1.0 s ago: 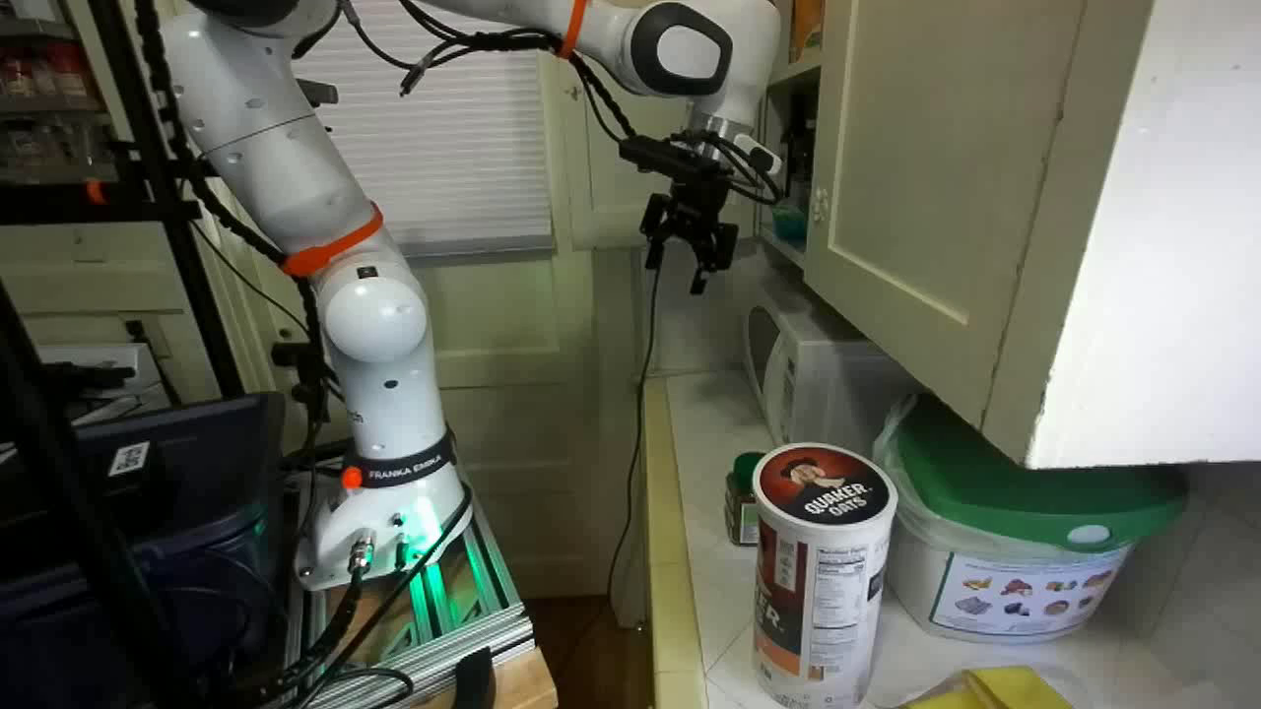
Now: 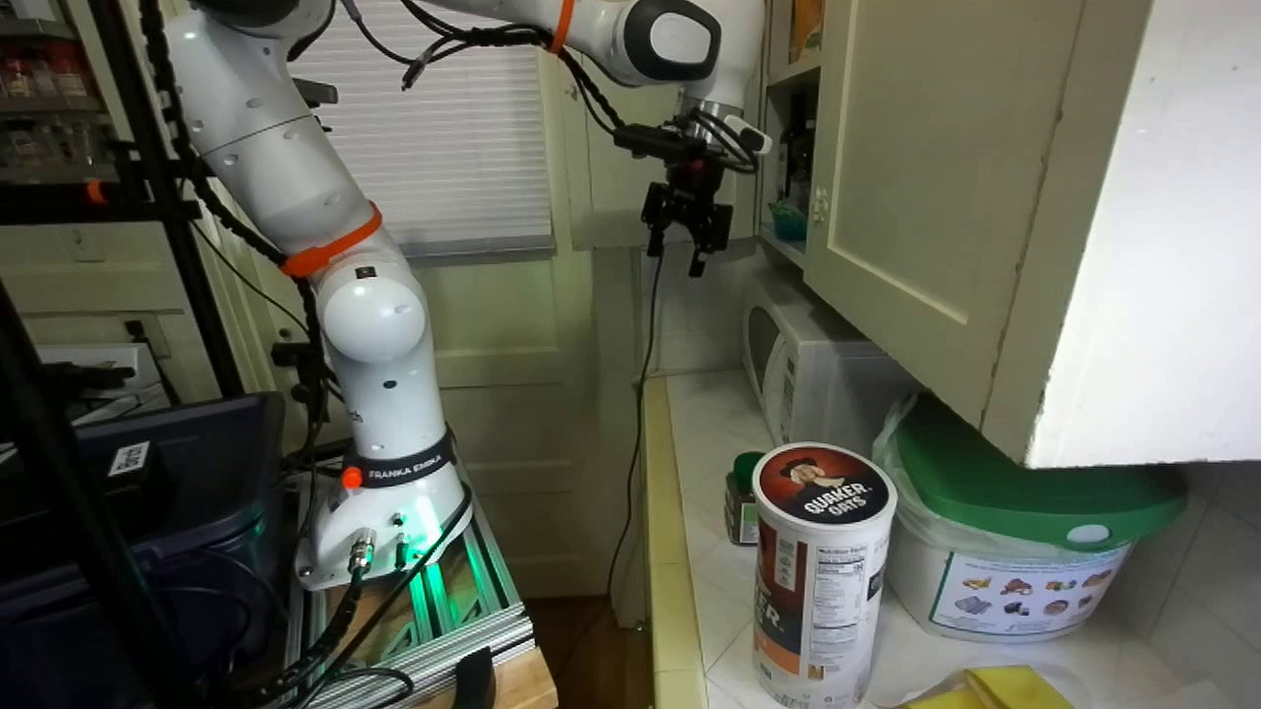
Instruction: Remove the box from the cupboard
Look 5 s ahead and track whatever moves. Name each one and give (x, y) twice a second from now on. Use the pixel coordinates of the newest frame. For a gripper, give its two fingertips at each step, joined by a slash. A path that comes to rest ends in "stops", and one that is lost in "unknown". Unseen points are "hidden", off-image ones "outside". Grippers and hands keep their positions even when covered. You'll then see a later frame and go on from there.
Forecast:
gripper: (694, 277)/(654, 259) (691, 167)/(663, 168) (723, 22)/(700, 41) outside/(712, 17) outside outside outside outside outside outside outside

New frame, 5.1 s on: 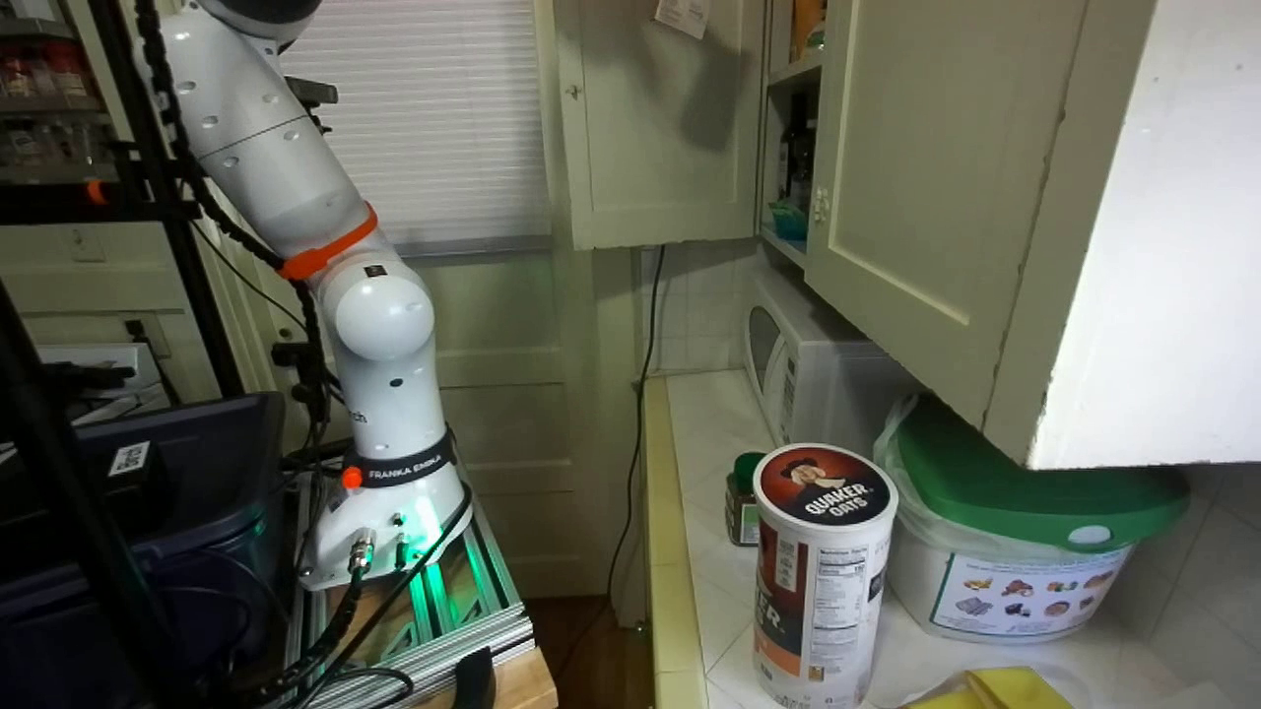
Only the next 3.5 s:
small white and orange box: (688, 2) (699, 45) (711, 89) (700, 146) (686, 225) (678, 282) (690, 285) (699, 288)
gripper: outside outside (727, 50)/(726, 50) (708, 97)/(707, 97) (699, 178)/(698, 178) (684, 234)/(683, 234) (690, 235)/(690, 235) (703, 251)/(702, 251)

